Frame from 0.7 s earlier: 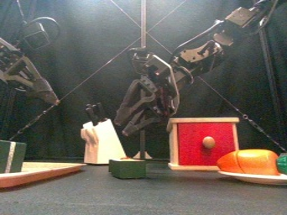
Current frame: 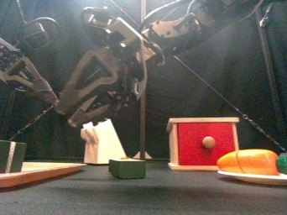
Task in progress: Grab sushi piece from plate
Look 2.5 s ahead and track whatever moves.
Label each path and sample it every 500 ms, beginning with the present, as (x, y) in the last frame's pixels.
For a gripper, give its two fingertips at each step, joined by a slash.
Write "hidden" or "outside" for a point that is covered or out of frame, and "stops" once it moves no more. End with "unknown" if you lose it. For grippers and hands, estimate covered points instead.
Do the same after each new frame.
right gripper: (59, 112)/(71, 124) (20, 128)/(40, 138) (5, 138)/(29, 146) (3, 145)/(27, 153) (7, 151)/(24, 156) (11, 157)/(22, 159)

